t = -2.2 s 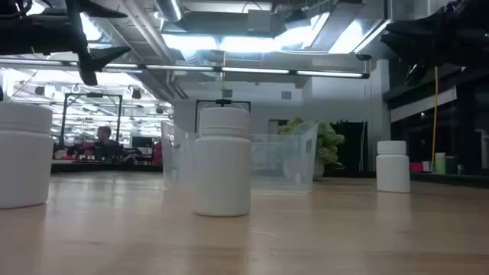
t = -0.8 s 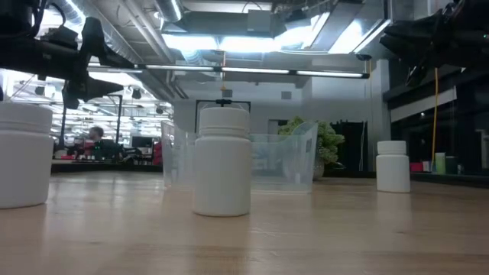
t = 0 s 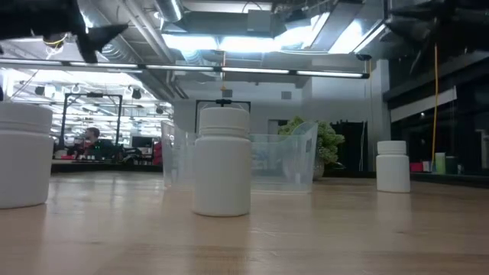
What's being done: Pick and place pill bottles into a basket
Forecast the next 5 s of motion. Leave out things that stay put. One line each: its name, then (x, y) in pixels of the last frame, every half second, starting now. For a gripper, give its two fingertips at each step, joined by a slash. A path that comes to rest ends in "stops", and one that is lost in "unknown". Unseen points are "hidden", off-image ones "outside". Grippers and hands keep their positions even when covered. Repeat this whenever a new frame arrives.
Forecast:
white pill bottle: hidden hidden hidden hidden hidden hidden hidden hidden (196, 86) (211, 96) (226, 107)
robot's left gripper: (129, 24)/outside (183, 4)/outside (187, 54)/(191, 50) (184, 108)/(186, 104) (193, 136)/(196, 131) (189, 151)/(193, 148) (188, 159)/(192, 156) (187, 158)/(190, 155) (198, 91)/(197, 82) (199, 64)/(190, 52) (213, 99)/(203, 90)
robot's right gripper: (388, 10)/(384, 21) outside outside outside outside outside/(339, 1) outside/(339, 1) outside/(339, 1) outside outside outside

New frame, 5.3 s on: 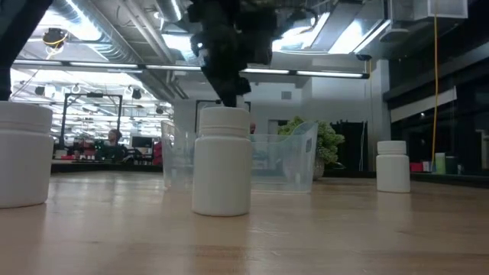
robot's left gripper: (237, 120)/(232, 113) (224, 140)/(218, 134) (201, 159)/(193, 156) (213, 163)/(204, 161) (223, 114)/(216, 107) (210, 27)/(217, 21) (191, 7)/(200, 2) stops
robot's right gripper: outside outside outside outside outside (346, 4)/(340, 18) (384, 90)/(380, 109) (371, 114)/(388, 125) (373, 127)/(385, 133) (377, 136)/(392, 139) (380, 135)/(394, 138)

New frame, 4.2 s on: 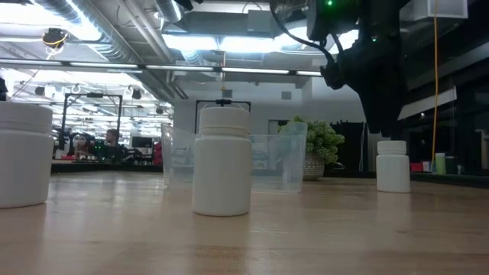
white pill bottle: (393, 167) (393, 167) (393, 167) (393, 167) (392, 167) (384, 154) (355, 146) (320, 140) (286, 133) (281, 146) (280, 156)
robot's left gripper: (192, 9)/(201, 3) (193, 9)/(201, 2) (193, 9)/(202, 2) (196, 13)/(205, 5) (204, 20)/(211, 12) (201, 18)/(208, 14) (187, 4)/(197, 3) outside outside outside outside
robot's right gripper: (375, 136)/(387, 139) (381, 135)/(395, 138) (380, 144)/(395, 146) (384, 168)/(401, 168) (386, 168)/(399, 168) (389, 162)/(394, 163) (313, 76)/(316, 84) (271, 77)/(273, 83) (272, 121)/(275, 124) (279, 150)/(282, 151) (278, 153)/(283, 155)

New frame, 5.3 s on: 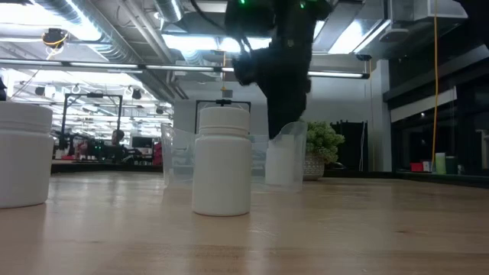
robot's left gripper: outside outside (192, 18)/(195, 7) (221, 91)/(225, 85) (225, 140)/(234, 135) (237, 140)/(249, 131) (237, 151)/(251, 143) (234, 154)/(248, 149) (236, 160)/(248, 156) (241, 159)/(247, 157) (249, 114)/(255, 110)
robot's right gripper: (272, 142)/(279, 146) (248, 57)/(257, 62) outside (296, 0)/(306, 6) outside outside stops

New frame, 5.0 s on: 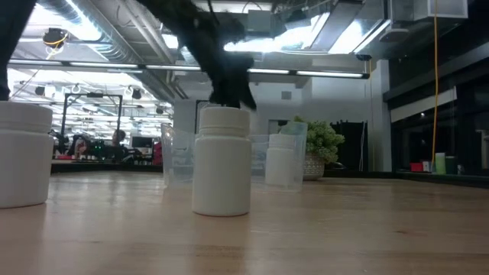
white pill bottle: (248, 118) (244, 80) (242, 87) (244, 133) (250, 149) (243, 156) stops
robot's left gripper: (249, 114)/(255, 110) (244, 65)/(251, 56) (241, 79)/(248, 73) (239, 143)/(244, 144) (256, 143)/(263, 143) (243, 155)/(250, 155) (242, 155)/(254, 153) (251, 98)/(265, 90) (176, 22)/(195, 24) (143, 9)/(159, 10) outside

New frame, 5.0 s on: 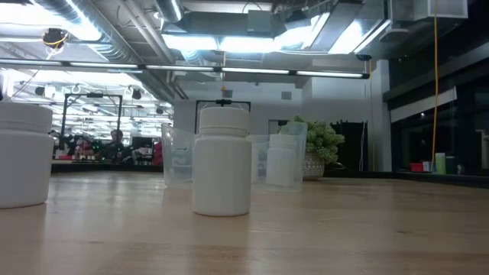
white pill bottle: hidden hidden hidden hidden hidden hidden hidden (407, 85) (288, 56) (261, 95) (264, 128)
robot's left gripper: outside outside outside outside outside outside outside outside outside outside (153, 1)/outside
robot's right gripper: outside outside outside outside outside outside outside (420, 60)/(417, 88) (273, 35)/(272, 50) (264, 94)/(261, 102) (269, 139)/(264, 143)

